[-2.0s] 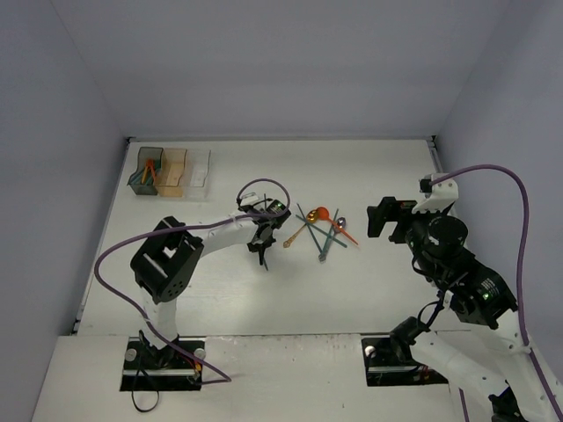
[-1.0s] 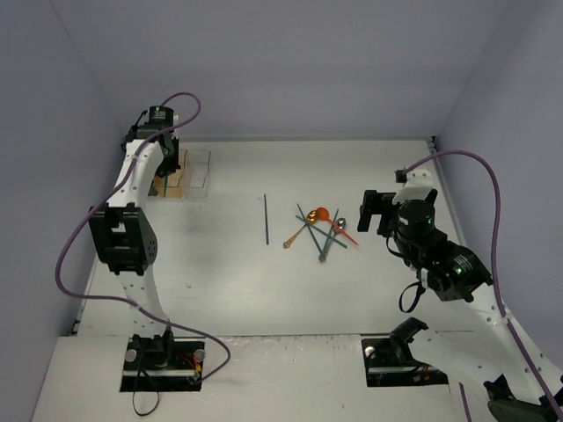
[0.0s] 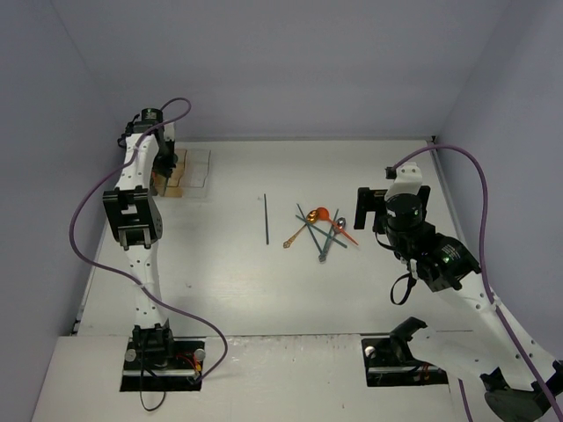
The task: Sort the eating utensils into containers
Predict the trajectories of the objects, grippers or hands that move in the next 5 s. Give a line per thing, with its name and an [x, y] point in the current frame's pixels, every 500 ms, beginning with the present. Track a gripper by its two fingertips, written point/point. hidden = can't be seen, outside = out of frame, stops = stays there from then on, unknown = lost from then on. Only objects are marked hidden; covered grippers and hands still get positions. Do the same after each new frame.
ornate gold spoon: [301, 229] [301, 229] [301, 229] [301, 229] [301, 229] [300, 228] [291, 227] [262, 214] [210, 184] [177, 171] [169, 174]
dark blue chopstick: [267, 219] [267, 219] [267, 219] [267, 219] [267, 219] [267, 219] [267, 219] [256, 217] stops
robot's left gripper: [169, 176]/[169, 176] [168, 175]/[177, 175] [235, 169]/[245, 172] [294, 223]/[302, 227] [298, 227]/[306, 232] [301, 229]/[302, 230] [289, 227]/[289, 227] [257, 216]/[257, 216] [219, 179]/[219, 179] [170, 167]/[170, 167] [163, 174]/[167, 174]
robot's right gripper: [361, 206]/[398, 205] [361, 206]/[398, 205] [363, 208]/[400, 207] [368, 209]/[406, 209] [370, 209]/[407, 209] [370, 209]/[407, 210] [372, 209]/[409, 210] [373, 209]/[411, 210] [374, 210]/[411, 211] [368, 210]/[406, 210] [365, 210]/[402, 210]

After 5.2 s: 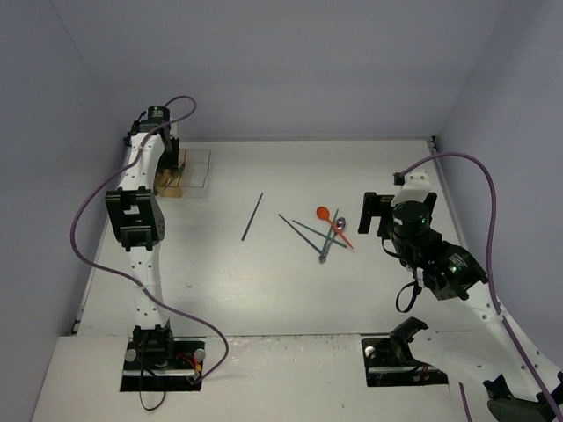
ornate silver spoon: [333, 239] [333, 239] [333, 239] [333, 239] [333, 239] [329, 238] [324, 235] [307, 243] [291, 251] [286, 254] [285, 256]
silver-handled spoon with copper bowl: [332, 240] [332, 240] [332, 240] [332, 240] [332, 240] [328, 239] [323, 237] [307, 244] [292, 252] [286, 253] [287, 254]
orange plastic spoon: [334, 226] [334, 226] [334, 226] [334, 226] [333, 226] [328, 225] [320, 223] [305, 220] [290, 217] [286, 214] [286, 214]
dark blue chopstick: [301, 234] [301, 234] [301, 234] [301, 234] [301, 234] [297, 230] [291, 225] stops
teal chopstick: [330, 234] [330, 234] [330, 234] [330, 234] [330, 234] [325, 230] [318, 224] [313, 223] [309, 224] stops
robot's left gripper: [165, 172]/[171, 173] [262, 188]/[269, 189] [313, 225]/[321, 227] [330, 242]/[337, 246] [329, 242]/[332, 244] [323, 243]/[326, 244] [318, 242]/[318, 242] [310, 238]/[310, 238] [282, 253]/[284, 254] [268, 242]/[279, 245] [281, 259]/[289, 259]
robot's right gripper: [365, 210]/[402, 210] [370, 210]/[408, 211] [376, 211]/[414, 213] [384, 211]/[422, 215] [387, 211]/[425, 216] [387, 212]/[425, 217] [385, 213]/[422, 217] [377, 213]/[415, 216] [370, 216]/[407, 217] stops

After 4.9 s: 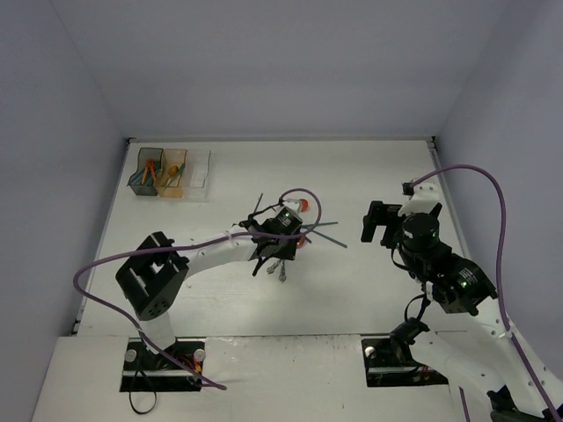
ornate silver spoon: [285, 256] [285, 256] [286, 255] [285, 254] [245, 219] [181, 181] [164, 171] hidden [167, 172] stops
robot's left gripper: [282, 250]/[290, 252] [281, 267]/[289, 266] [284, 262]/[290, 261] [284, 259]/[284, 259] [241, 215]/[241, 215] [164, 174]/[164, 174] [171, 175]/[171, 175] [175, 173]/[181, 174] [263, 217]/[270, 221] [282, 248]/[289, 253] [287, 253]/[287, 253]

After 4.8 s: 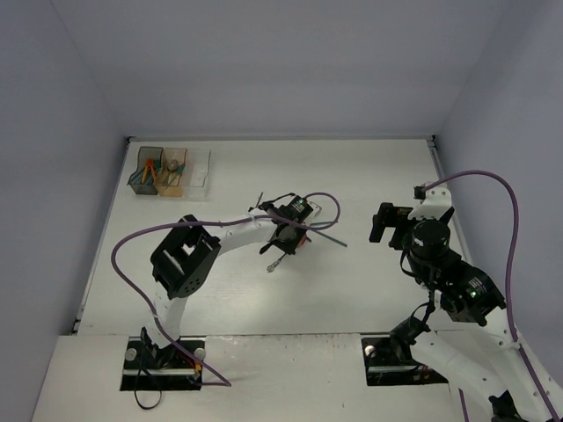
silver-handled spoon with copper bowl: [287, 252] [265, 243] [205, 193] [171, 166] [173, 174] [173, 174] [173, 174] [173, 174] [173, 174] hidden hidden
orange plastic spoon: [286, 214] [286, 214] [286, 214] [286, 214] [286, 214] [286, 214] [286, 214] [286, 214] [284, 208] [230, 187] [180, 172]
robot's left gripper: [289, 251]/[289, 251] [267, 239]/[267, 239] [192, 170]/[192, 170] [169, 161]/[170, 161] [170, 163]/[176, 163] [263, 193]/[269, 196] [270, 219]/[275, 223] [270, 224]/[275, 228] [272, 225]/[272, 225] [216, 184]/[216, 184] [170, 181]/[171, 181]

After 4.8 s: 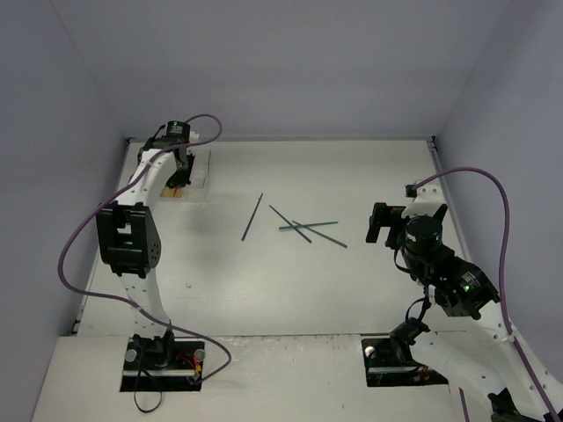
orange plastic spoon: [183, 172] [175, 172] [170, 171] hidden [170, 173] [170, 173] [170, 173] hidden hidden hidden hidden
dark blue chopstick: [252, 216] [252, 216] [252, 216] [252, 216] [252, 216] [245, 213] [223, 195] [190, 166] [193, 173] stops
robot's left gripper: [180, 186]/[180, 186] [166, 178]/[166, 178] [167, 178]/[171, 179] [236, 204]/[249, 208] [246, 228]/[255, 231] [252, 230]/[252, 230] [220, 208]/[220, 208] [187, 179]/[187, 179] [188, 185]/[188, 185] [187, 185]/[190, 186] [202, 175]/[214, 177]

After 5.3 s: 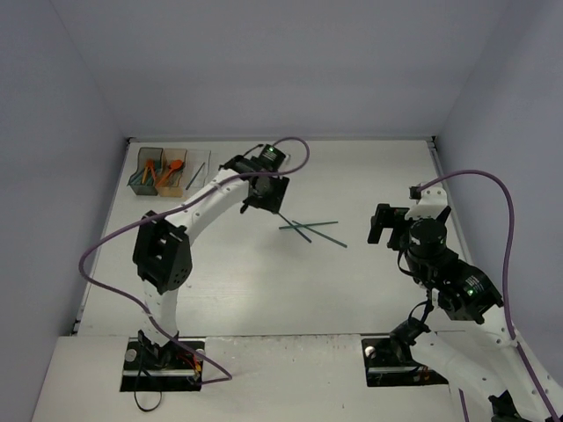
teal chopstick: [309, 225] [309, 225] [309, 225] [304, 215] [289, 189] [206, 164] [193, 166] hidden [193, 176] stops
robot's left gripper: [259, 206]/[272, 210] [273, 219]/[282, 227] [278, 225]/[285, 233] [282, 228]/[283, 229] [273, 216]/[273, 216] [197, 193]/[197, 193] [184, 194]/[184, 194] [187, 188]/[195, 188] [258, 220]/[276, 220] [280, 238]/[296, 234] [291, 236]/[307, 230]

